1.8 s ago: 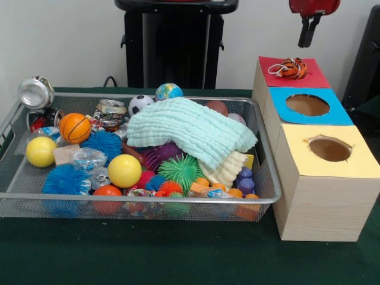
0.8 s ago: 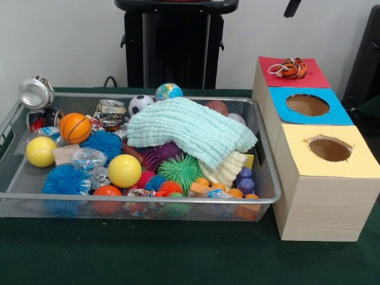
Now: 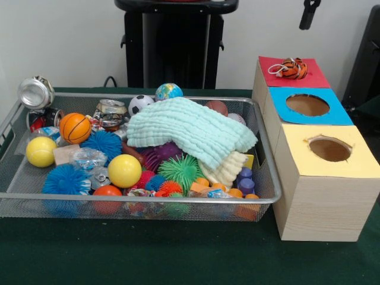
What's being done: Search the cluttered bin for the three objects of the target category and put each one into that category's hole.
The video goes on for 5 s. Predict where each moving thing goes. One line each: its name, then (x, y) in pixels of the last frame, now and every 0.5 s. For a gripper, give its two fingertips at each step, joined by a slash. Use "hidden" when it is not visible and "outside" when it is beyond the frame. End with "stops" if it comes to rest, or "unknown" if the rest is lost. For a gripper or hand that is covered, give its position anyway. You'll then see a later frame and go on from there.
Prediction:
gripper: (304, 28)/(304, 28) (302, 31)/(302, 31) (287, 43)/(287, 43) (283, 55)/(283, 55) (285, 56)/(285, 56) (291, 55)/(291, 55) (293, 55)/(293, 55) (299, 58)/(299, 58) stops

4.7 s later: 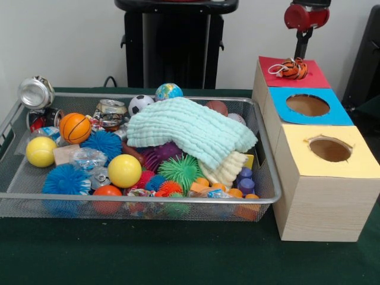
gripper: (301, 60)/(301, 60) (302, 60)/(302, 60) (303, 58)/(303, 58) (301, 51)/(301, 51) (300, 41)/(300, 41) (309, 42)/(309, 42) (308, 47)/(308, 47) (300, 52)/(300, 52) (293, 59)/(293, 59) (295, 63)/(295, 63) (298, 66)/(298, 66)

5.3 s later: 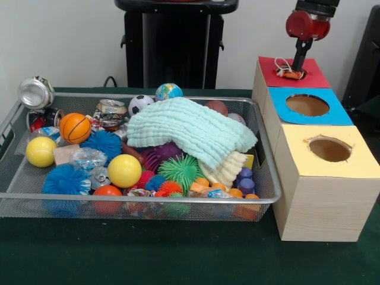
gripper: (297, 71)/(297, 71) (287, 83)/(287, 83) (282, 80)/(282, 80) (293, 70)/(293, 70) (290, 60)/(290, 60) (246, 56)/(246, 56) (189, 52)/(189, 52) (181, 56)/(181, 56) (191, 67)/(191, 67) (197, 74)/(179, 76) (198, 77)/(179, 80)

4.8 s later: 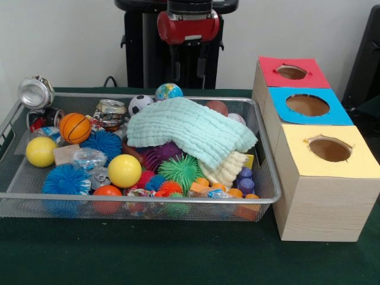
mint green cloth: (191, 129) (191, 129) (191, 129) (191, 130) (191, 132) (194, 137) (198, 137) (198, 139) (189, 138) (180, 136) (181, 135)
small globe ball: (169, 96) (169, 96) (169, 96) (170, 97) (173, 100) (178, 106) (178, 107) (176, 107) (172, 103) (173, 105) (180, 116)
brown toy football: (216, 112) (216, 112) (216, 112) (216, 112) (218, 111) (224, 110) (225, 110) stops
wooden cube: hidden hidden hidden hidden hidden hidden hidden (184, 122) (171, 120) (159, 116) (158, 115)
gripper: (197, 76)/(179, 78) (199, 78)/(181, 81) (195, 87)/(178, 92) (191, 98)/(176, 103) (188, 107)/(174, 112) (188, 124)/(176, 130) (188, 126)/(178, 131) (196, 131)/(187, 136) (193, 133)/(180, 139) (161, 116)/(145, 120) (118, 100)/(99, 102)

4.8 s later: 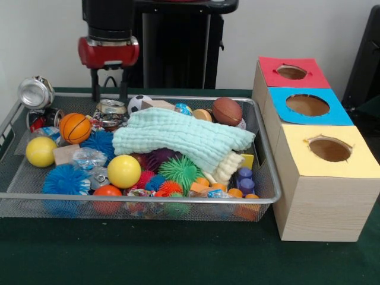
mint green cloth: (181, 135) (181, 135) (181, 135) (181, 135) (184, 136) (193, 135) (199, 133) (192, 134) (168, 131) (144, 126) (138, 125)
gripper: (116, 99)/(97, 101) (105, 94)/(85, 96) (153, 106)/(135, 111) (176, 109)/(160, 115) (184, 116)/(171, 123) (199, 123)/(190, 130) (193, 128)/(193, 128) (189, 126)/(189, 126) (150, 114)/(150, 114) (112, 104)/(112, 104) (107, 103)/(107, 103)

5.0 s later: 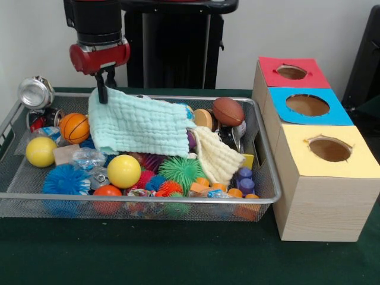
mint green cloth: (138, 125) (135, 126) (132, 130) (126, 133) (116, 132) (99, 132) (81, 134) (68, 135) (62, 135) (61, 147) (61, 150)
small orange basketball: (75, 128) (75, 128) (75, 128) (74, 128) (72, 129) (60, 132) hidden hidden hidden (53, 137) (53, 137)
yellow tennis ball: (42, 151) (42, 151) (42, 151) (42, 151) (42, 151) (40, 151) (33, 152) (28, 152) stops
gripper: (107, 103)/(107, 103) (101, 107)/(101, 107) (95, 117)/(95, 117) (84, 122)/(84, 122) (72, 121)/(72, 121) (57, 123)/(57, 123) (44, 126)/(44, 126) (36, 124)/(36, 124) (35, 123)/(35, 123) (40, 116)/(26, 124) (47, 114)/(32, 122)

